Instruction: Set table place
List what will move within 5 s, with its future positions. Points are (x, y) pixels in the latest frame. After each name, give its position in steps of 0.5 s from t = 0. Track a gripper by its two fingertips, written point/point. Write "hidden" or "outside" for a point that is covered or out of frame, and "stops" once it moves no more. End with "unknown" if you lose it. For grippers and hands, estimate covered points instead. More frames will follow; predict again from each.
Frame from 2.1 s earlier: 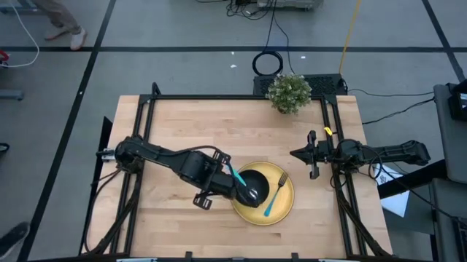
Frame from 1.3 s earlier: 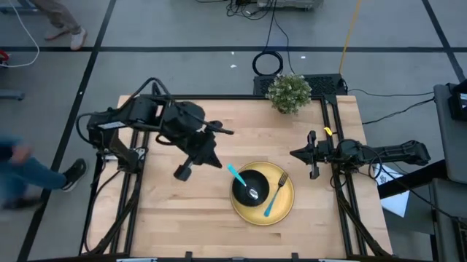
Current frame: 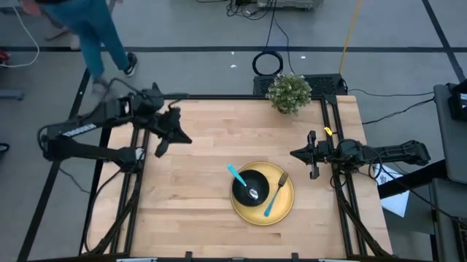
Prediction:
robot's left gripper: (192, 140)/(192, 140) (201, 150)/(201, 150) (194, 146)/(194, 146) (188, 147)/(188, 147) (184, 153)/(184, 153) (186, 146)/(186, 146) (182, 146)/(182, 146) (182, 155)/(182, 155) stops
robot's right gripper: (290, 154)/(290, 154) (290, 154)/(290, 154) (290, 154)/(290, 154) (290, 153)/(290, 153) (290, 147)/(290, 147) (290, 143)/(290, 143) (290, 146)/(290, 146) (291, 152)/(291, 152) (291, 159)/(291, 159) stops

